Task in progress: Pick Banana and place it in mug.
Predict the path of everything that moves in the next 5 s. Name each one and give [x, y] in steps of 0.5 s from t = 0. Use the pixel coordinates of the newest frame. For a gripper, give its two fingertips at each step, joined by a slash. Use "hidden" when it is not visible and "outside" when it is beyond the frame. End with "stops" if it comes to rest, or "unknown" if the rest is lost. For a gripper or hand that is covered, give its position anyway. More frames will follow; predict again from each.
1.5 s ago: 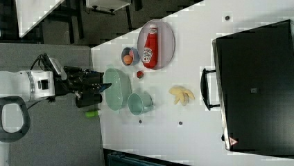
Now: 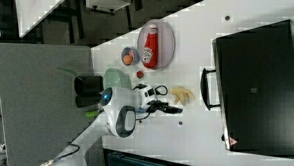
yellow peeled toy banana: [181, 94] [181, 94] [180, 94] [171, 94] [151, 94] [134, 99] [118, 106] [116, 107] [131, 102] [138, 102] [138, 102]
black robot gripper: [182, 111]/[169, 104] [185, 99]/[176, 96] [185, 99]/[179, 96] [177, 100]/[173, 97] [159, 101]/[154, 98] [141, 106]/[137, 103] [125, 113]/[121, 110] [120, 116]/[114, 111] [128, 114]/[120, 108] [131, 114]/[121, 106] [123, 108]/[112, 97]

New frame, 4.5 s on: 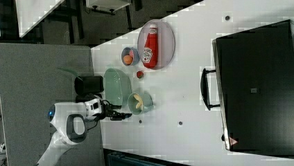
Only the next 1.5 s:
black robot gripper: [132, 115]/[122, 107] [124, 108]/[112, 97] [116, 113]/[103, 97] [109, 119]/[93, 97]

